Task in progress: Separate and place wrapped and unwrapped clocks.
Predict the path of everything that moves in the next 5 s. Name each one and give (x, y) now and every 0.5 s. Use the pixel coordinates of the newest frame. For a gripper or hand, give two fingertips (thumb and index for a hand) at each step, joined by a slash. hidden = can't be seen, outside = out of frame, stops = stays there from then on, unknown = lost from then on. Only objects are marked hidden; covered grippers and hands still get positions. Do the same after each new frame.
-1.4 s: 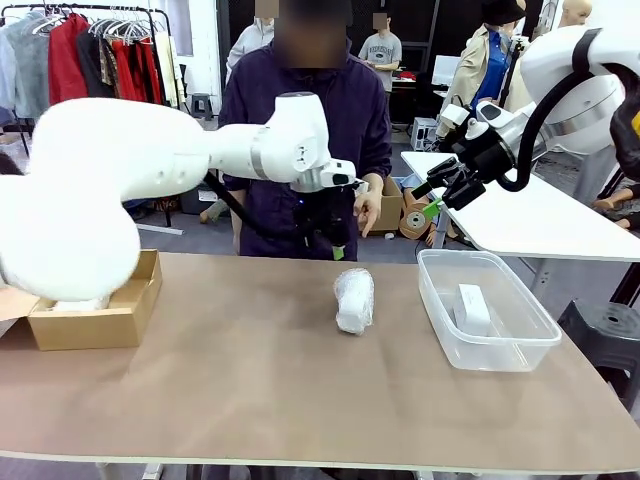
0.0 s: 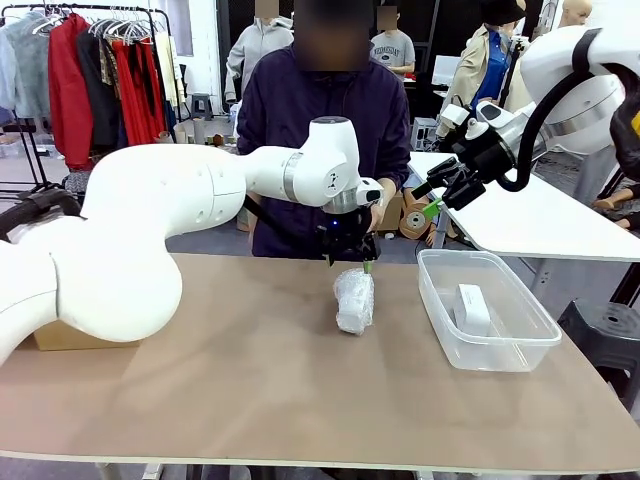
bubble-wrapped white clock: (354, 301) (354, 301) (354, 301) (354, 301) (352, 302) (347, 287) (341, 261) (330, 227) (326, 197) (322, 185) (321, 189)
hand on the right: (363, 217)/(368, 234) (364, 220)/(369, 236) (365, 222)/(370, 237) (372, 236)/(375, 248) outside outside outside outside outside outside outside
robot's left gripper: (368, 271)/(335, 263) (378, 275)/(343, 270) (376, 286)/(340, 280) (375, 294)/(339, 288) (368, 301)/(342, 297) (363, 296)/(343, 291) (355, 258)/(334, 253) (345, 225)/(323, 217) (342, 194)/(319, 187) (339, 182)/(315, 175) (339, 187)/(314, 179)

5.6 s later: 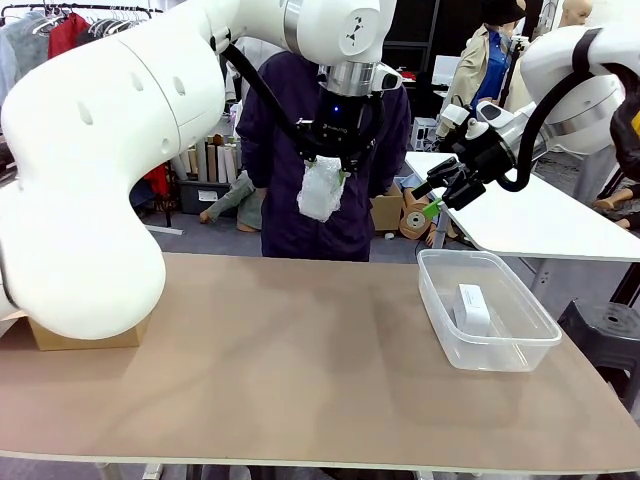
bubble-wrapped white clock: (321, 188) (321, 188) (321, 189) (279, 181) (255, 160) (237, 136) (193, 137) (158, 134) (146, 126) (103, 142) (99, 166)
robot's left gripper: (339, 185)/(314, 177) (339, 185)/(314, 177) (338, 186)/(314, 178) (297, 180)/(267, 170) (291, 201)/(258, 193) (259, 144)/(230, 134) (224, 113)/(192, 103) (185, 147)/(148, 137) (186, 122)/(149, 113) (137, 143)/(97, 129) (160, 143)/(122, 131)

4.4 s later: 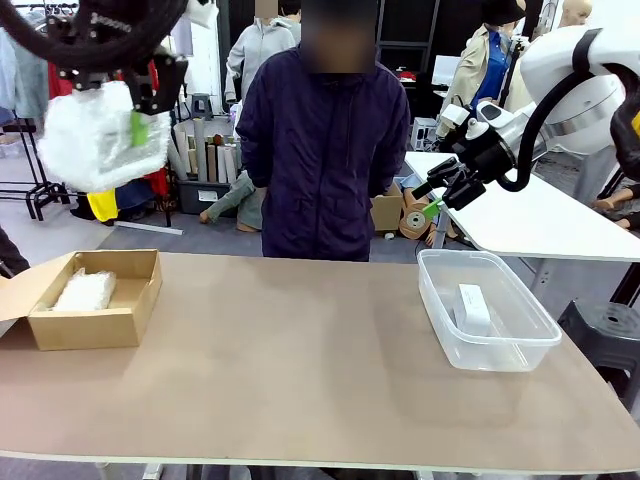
bubble-wrapped white clock: (104, 137) (100, 162) (96, 186) (87, 209) (75, 231) (74, 243) (80, 247) (86, 251) (119, 248) (127, 248) (126, 253)
robot's left gripper: (136, 141)/(97, 127) (158, 142)/(120, 130) (148, 172)/(113, 162) (91, 221)/(57, 210) (90, 232)/(58, 220) (90, 235)/(58, 223) (90, 235)/(58, 223) (107, 251)/(74, 243) (140, 245)/(111, 241) (140, 245)/(115, 241) (139, 250)/(114, 247)

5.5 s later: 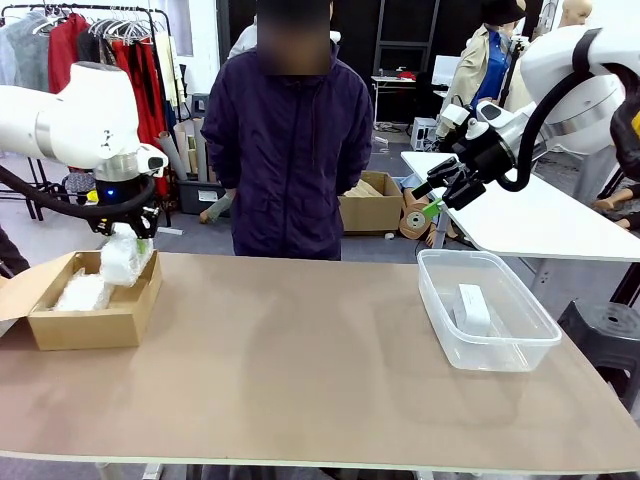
bubble-wrapped white clock: (126, 255) (124, 262) (126, 270) (123, 279) (119, 287) stops
robot's left gripper: (140, 251)/(115, 248) (137, 257)/(113, 255) (139, 267)/(116, 264) (137, 277)/(114, 274) (135, 286)/(112, 283) (137, 287)/(107, 284) (140, 278)/(98, 274) (140, 276)/(97, 271) (140, 276)/(97, 272) (139, 281)/(97, 277) (128, 273)/(97, 269)

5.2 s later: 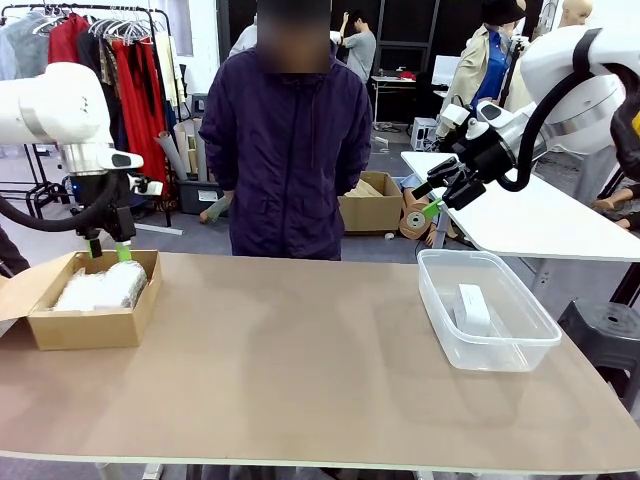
robot's left gripper: (123, 261)/(97, 258) (135, 237)/(125, 231) (137, 238)/(127, 232) (169, 234)/(166, 219) (171, 228)/(181, 212) (158, 211)/(172, 195) (155, 200)/(167, 184) (157, 195)/(167, 179) stops

